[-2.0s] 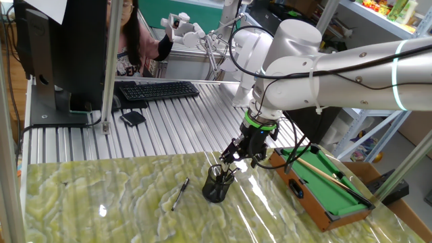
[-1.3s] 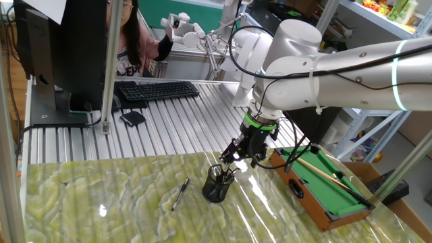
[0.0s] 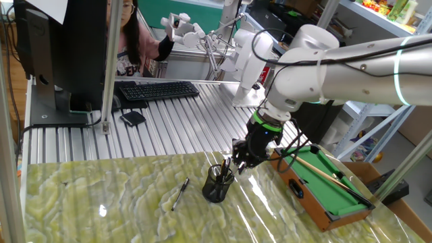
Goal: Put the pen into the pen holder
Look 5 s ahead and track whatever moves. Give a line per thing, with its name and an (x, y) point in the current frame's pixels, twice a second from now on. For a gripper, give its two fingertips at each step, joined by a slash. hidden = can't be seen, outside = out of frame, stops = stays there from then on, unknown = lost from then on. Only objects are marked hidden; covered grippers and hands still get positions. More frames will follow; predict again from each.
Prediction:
gripper: (233, 173)/(239, 174) (234, 172)/(234, 172) (230, 173)/(230, 173) (220, 178)/(220, 178) (215, 181)/(215, 181) (206, 185)/(206, 185) (195, 178)/(195, 178) stops

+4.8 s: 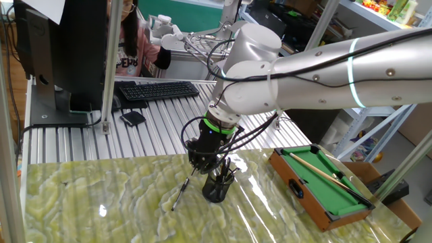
gripper: (192, 176)/(192, 176) (192, 176)/(192, 176) (194, 179)/(194, 179) (193, 179)/(193, 179) (193, 178)/(193, 178) (193, 178)/(193, 178) (193, 178)/(193, 178) (193, 178)/(193, 178) (193, 178)/(193, 178) (190, 179)/(190, 179) (179, 179)/(179, 179)

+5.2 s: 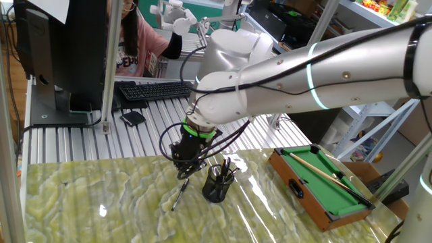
gripper: (178, 179)/(178, 179) (178, 182)/(178, 183) (176, 187)/(180, 191) (174, 191)/(178, 194) (176, 197)/(181, 201) (176, 200)/(180, 203) (175, 201)/(179, 204) (173, 202)/(178, 205) (173, 203)/(178, 206) stops

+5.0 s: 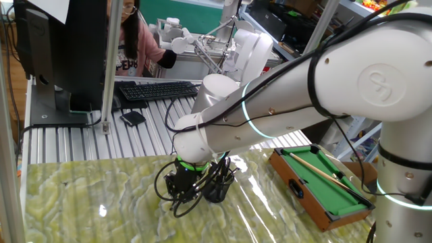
black pen: (180, 194) (179, 194) (179, 193) (181, 188) (184, 180) (189, 172) (194, 170) (201, 168) (205, 166) (206, 164) (209, 166)
gripper: (174, 206)/(176, 207) (172, 207)/(174, 208) (175, 204)/(177, 205) (174, 199)/(176, 200) (180, 191)/(182, 192) (184, 184)/(186, 185) (192, 181)/(193, 182) (199, 181)/(200, 183) (200, 181)/(202, 182) (201, 175)/(203, 176) (211, 176)/(212, 177)

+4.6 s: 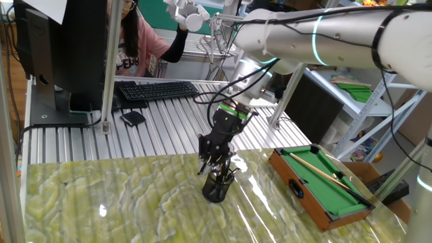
black pen: (206, 163) (210, 167) (214, 170) (216, 172) (217, 173) (217, 174) (217, 175) (217, 176) (217, 177) (216, 178) (216, 180)
gripper: (201, 175)/(203, 176) (211, 176)/(212, 177) (214, 177)/(216, 178) (214, 175)/(216, 176) stops

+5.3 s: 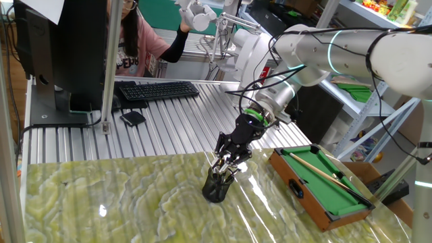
black pen: (216, 181) (210, 203) (205, 224) (203, 229) stops
gripper: (213, 172)/(217, 175) (212, 171)/(217, 175) (213, 171)/(217, 174) (215, 175)/(215, 175) (215, 175)/(215, 175) (216, 176)/(216, 176) (215, 175)/(215, 175) (215, 176)/(215, 176) (215, 177)/(215, 177) (215, 179)/(215, 179) (214, 186)/(214, 186)

